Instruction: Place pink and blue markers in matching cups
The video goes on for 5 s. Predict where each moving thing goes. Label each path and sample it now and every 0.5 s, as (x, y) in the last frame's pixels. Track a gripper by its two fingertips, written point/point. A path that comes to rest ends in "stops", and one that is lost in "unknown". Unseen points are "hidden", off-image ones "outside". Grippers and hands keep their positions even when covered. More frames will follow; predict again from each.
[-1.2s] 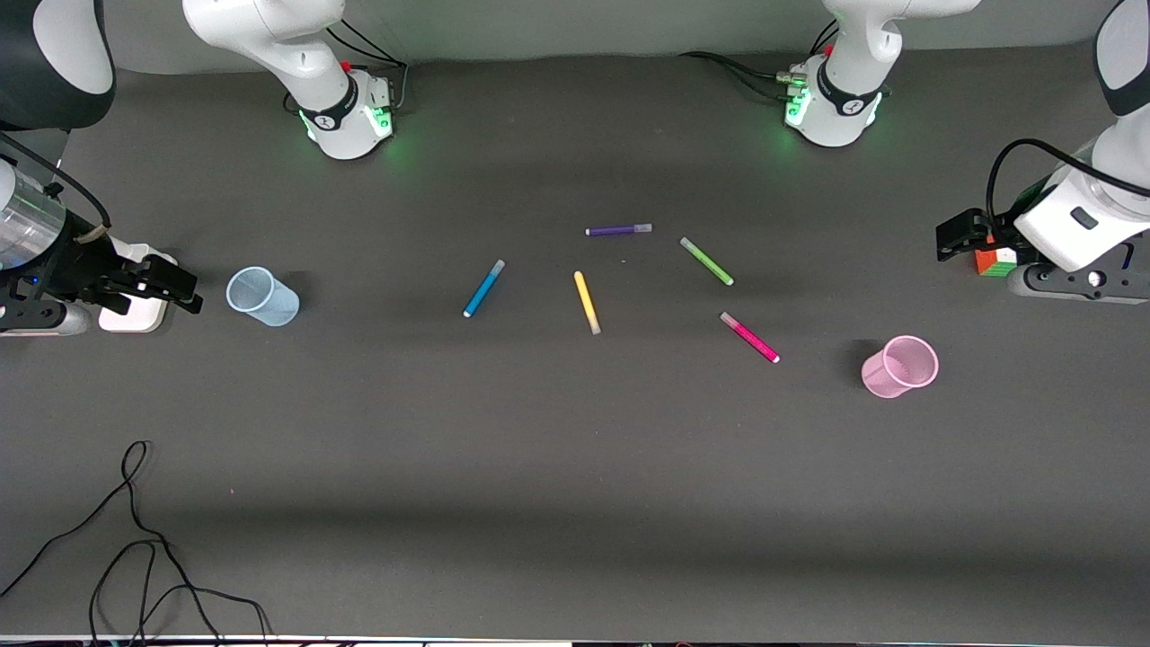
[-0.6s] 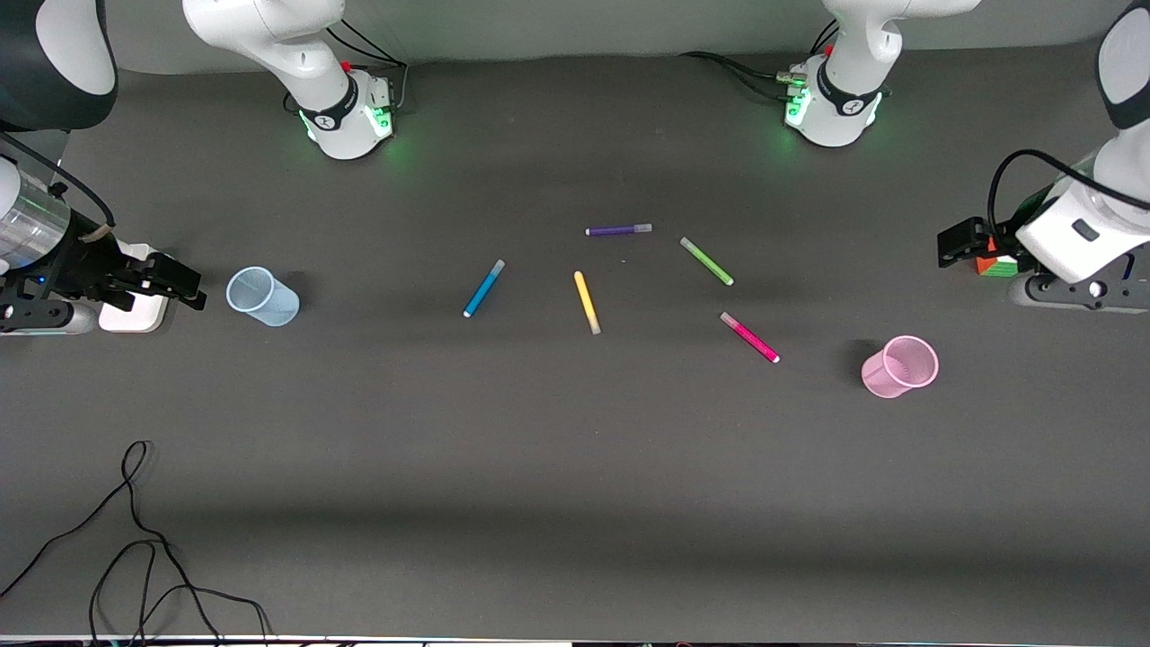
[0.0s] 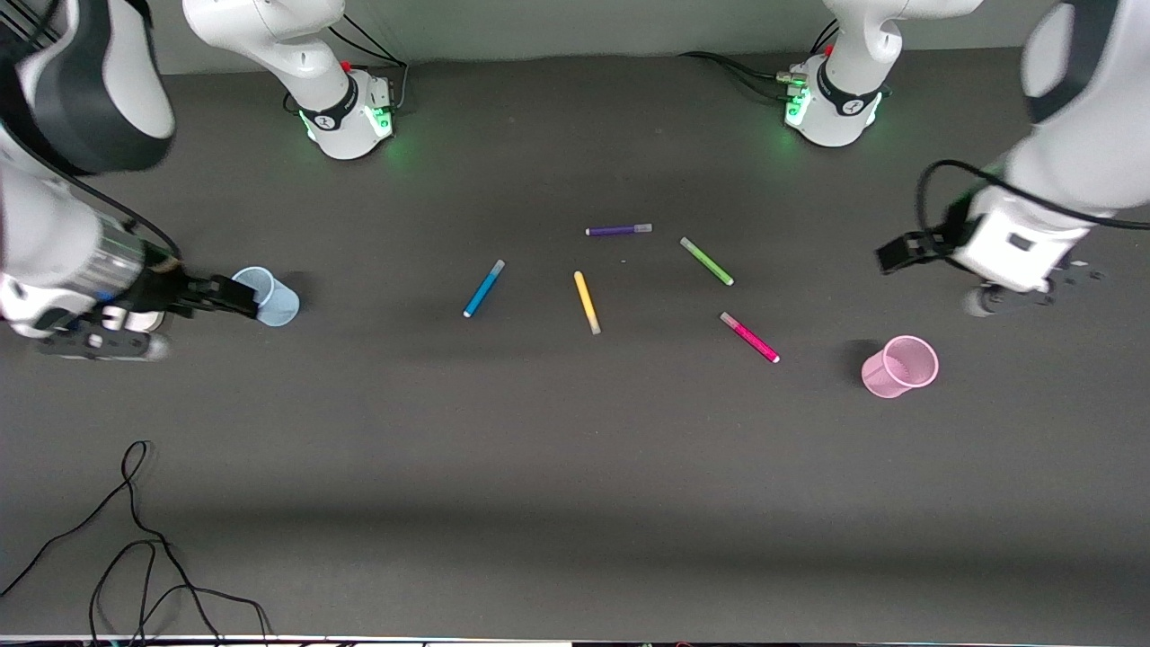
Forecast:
blue marker: (483, 288) (483, 288) (483, 288) (483, 288) (483, 288) (483, 288) (480, 288) (402, 292) (325, 296) (227, 303) (213, 293)
pink marker: (749, 336) (749, 336) (749, 336) (749, 336) (749, 336) (749, 336) (751, 336) (787, 339) (822, 341) (920, 321) (955, 308)
robot's left gripper: (884, 268)/(951, 252) (774, 263)/(826, 226) (752, 285)/(797, 248) (731, 316)/(768, 286) (722, 336)/(757, 308) (720, 342)/(754, 315) (727, 339)/(743, 326) (735, 338)/(741, 333) (789, 345)/(797, 339) (919, 307)/(930, 304) (946, 290)/(956, 289)
robot's right gripper: (198, 311)/(258, 312) (352, 301)/(405, 309) (422, 302)/(465, 315) (443, 299)/(483, 316) (453, 295)/(487, 311) (467, 301)/(480, 308) (470, 304)/(478, 308) (459, 299)/(467, 303) (328, 315)/(337, 317) (203, 320)/(214, 320) (195, 305)/(205, 304)

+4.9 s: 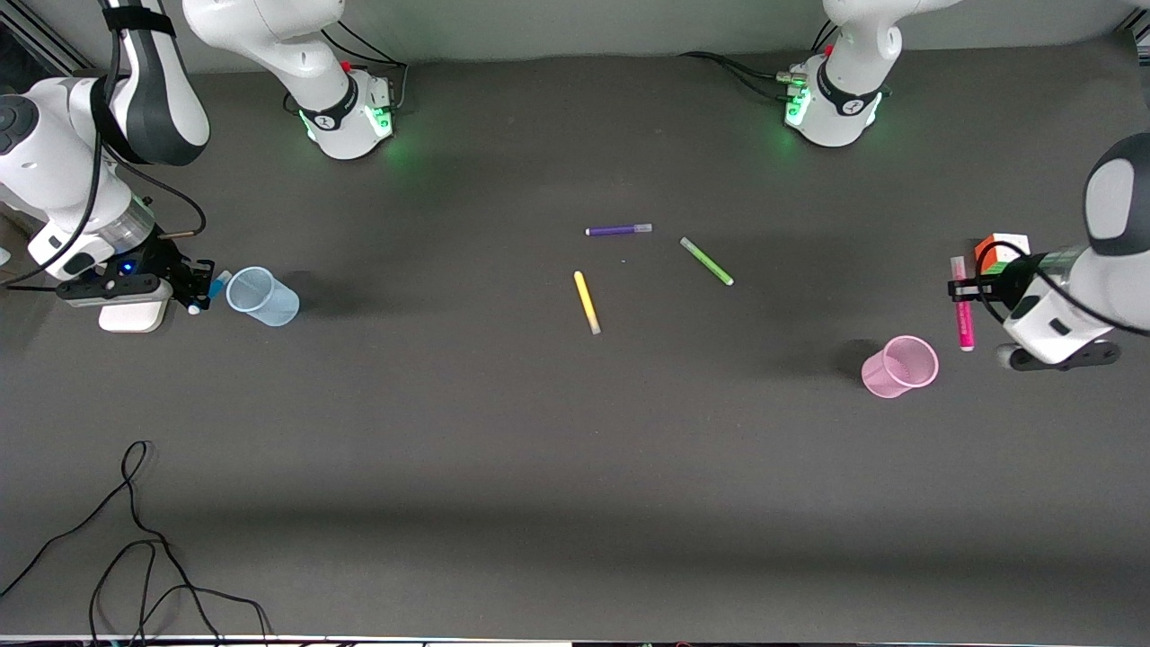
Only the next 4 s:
blue marker: (210, 291) (223, 298) (239, 304) (255, 300) stops
pink marker: (961, 304) (934, 322) (914, 338) (906, 356) stops
robot's left gripper: (952, 290)/(963, 289) (928, 308)/(938, 308) (904, 321)/(914, 321) (900, 327)/(929, 327) (945, 321)/(1008, 327) (974, 276)/(1046, 283) (971, 262)/(1046, 269) (958, 261)/(1033, 270) (960, 261)/(1034, 269)
robot's right gripper: (195, 306)/(205, 305) (210, 311)/(219, 310) (226, 316)/(235, 315) (224, 314)/(251, 311) (195, 309)/(247, 305) (150, 288)/(211, 282) (120, 278)/(185, 271) (142, 265)/(206, 259) (144, 267)/(208, 263)

